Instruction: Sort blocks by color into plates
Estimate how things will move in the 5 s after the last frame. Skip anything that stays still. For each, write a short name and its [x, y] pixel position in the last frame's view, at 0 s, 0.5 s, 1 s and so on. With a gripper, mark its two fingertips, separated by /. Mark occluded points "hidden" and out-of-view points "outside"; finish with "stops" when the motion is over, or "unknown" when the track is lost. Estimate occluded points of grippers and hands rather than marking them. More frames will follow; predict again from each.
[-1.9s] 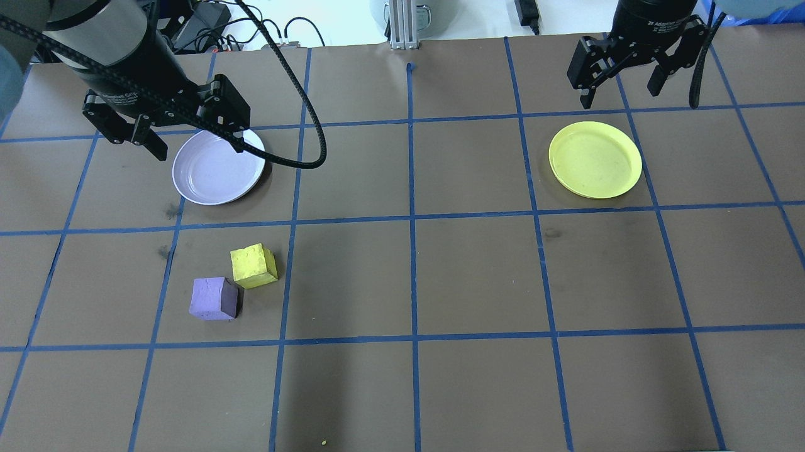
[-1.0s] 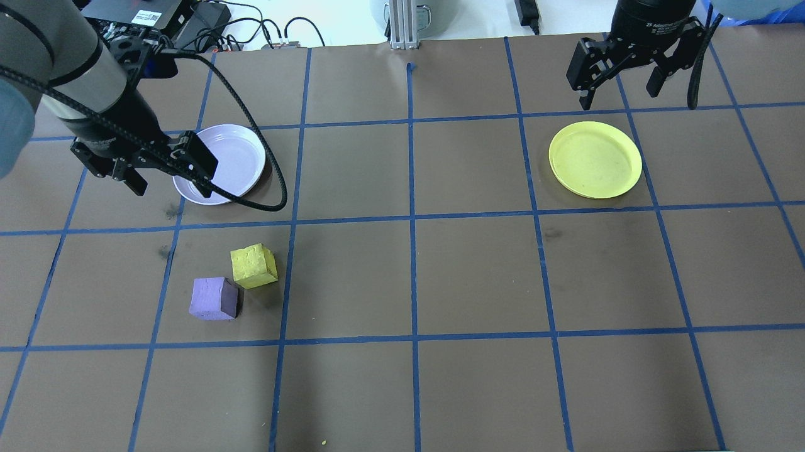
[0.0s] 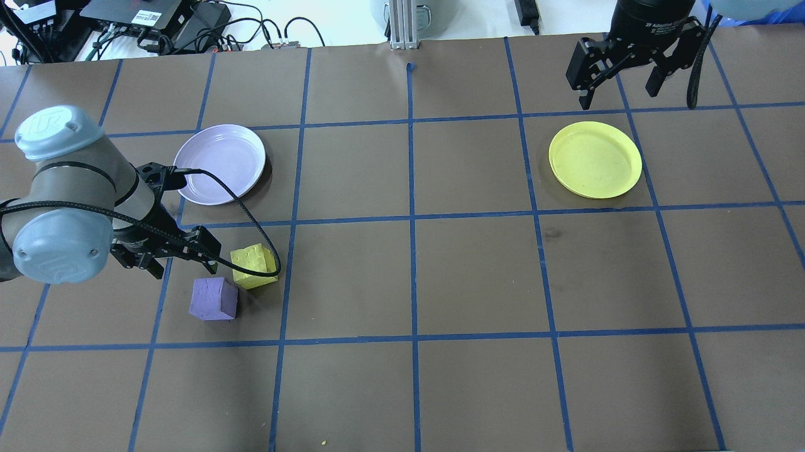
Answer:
purple block: [214, 299] [214, 299] [214, 299] [211, 297] [204, 293] [172, 252] [163, 179] [191, 153] [197, 154] [203, 166] [203, 166]
robot's left gripper: [160, 273]/[211, 269] [174, 288]/[222, 283] [180, 301]/[224, 297] [200, 304]/[209, 304] [201, 300]/[201, 300] [161, 264]/[161, 264] [146, 171]/[146, 171] [179, 153]/[191, 152] [170, 153]/[211, 148] [172, 147]/[215, 142] [172, 144]/[221, 136]
robot's right gripper: [585, 104]/[648, 93] [584, 108]/[647, 96] [583, 116]/[645, 105] stops

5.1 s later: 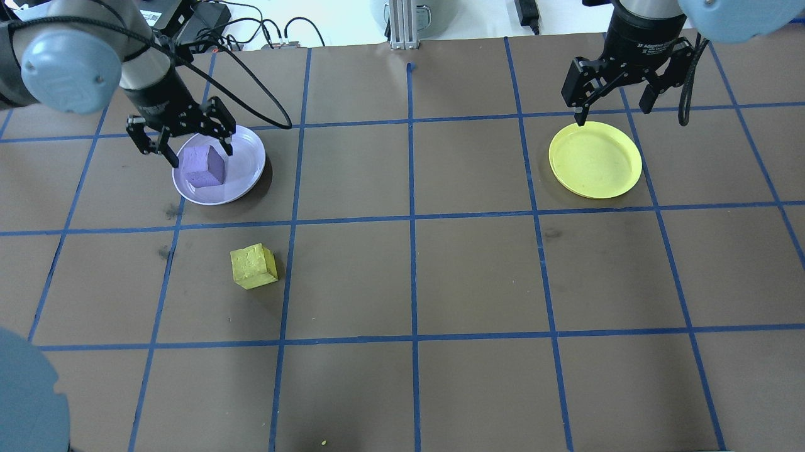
yellow block: [254, 266] [254, 266] [254, 266] [254, 266] [257, 264] [300, 248] [386, 248] [440, 261] stops
robot's left gripper: [180, 166]/[230, 155] [210, 233]/[257, 212] [222, 256]/[267, 238] [247, 270]/[253, 268] [247, 267]/[254, 265] [290, 249]/[296, 247] [381, 253]/[392, 249] [428, 269]/[458, 263] [417, 263]/[464, 255] [413, 244]/[462, 237] [349, 200]/[401, 195]
robot's right gripper: [581, 121]/[642, 110] [580, 121]/[641, 111] [580, 122]/[641, 111] [581, 125]/[642, 114] [580, 124]/[641, 113] [580, 123]/[641, 112] [581, 122]/[641, 112] [581, 124]/[642, 113] [577, 123]/[637, 113] [576, 120]/[636, 109] [568, 114]/[625, 101]

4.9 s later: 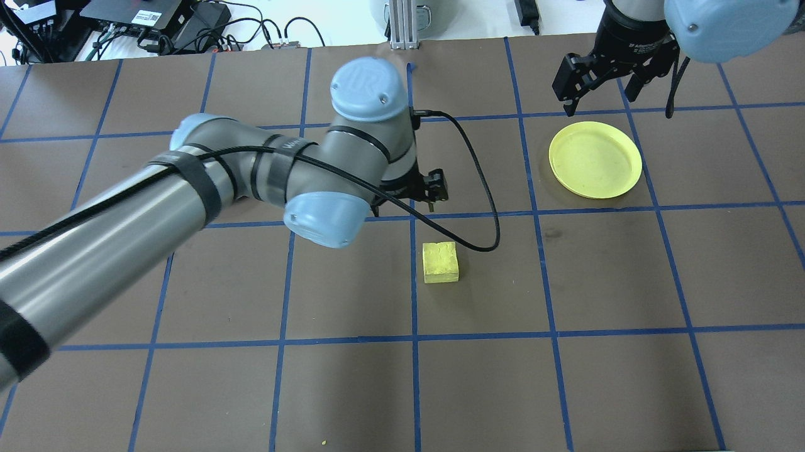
yellow block: [440, 261] [440, 261] [440, 261] [440, 261] [440, 261] [440, 261] [440, 261] [435, 256] [441, 228] [518, 159] [598, 143]
robot's left gripper: [379, 214]/[429, 209] [240, 165]/[294, 156] [132, 93]/[203, 84] [129, 70]/[202, 58] [133, 65]/[208, 52] [127, 62]/[203, 49] [124, 68]/[201, 55] stops
robot's right gripper: [569, 111]/[627, 98] [552, 122]/[607, 111] [465, 165]/[521, 161] [425, 219]/[478, 213] [429, 261]/[479, 255] [418, 267]/[467, 263] [431, 267]/[437, 267] [432, 261]/[432, 261] [437, 230]/[437, 230] [513, 161]/[513, 161] [591, 144]/[591, 144]

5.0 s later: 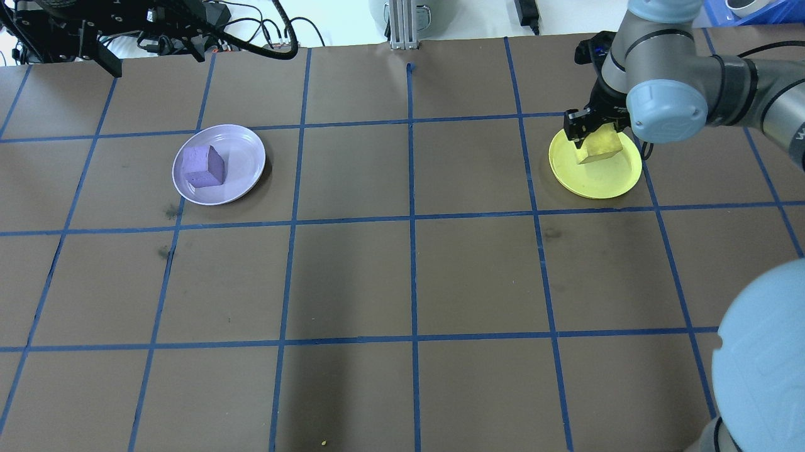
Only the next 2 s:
yellow block: [597, 143] [611, 146] [609, 127] [604, 139] [602, 144]
robot's right gripper: [590, 144]/[590, 144] [592, 149]/[619, 143] [585, 129]/[629, 119] [599, 111]/[648, 100] [623, 107]/[686, 99]

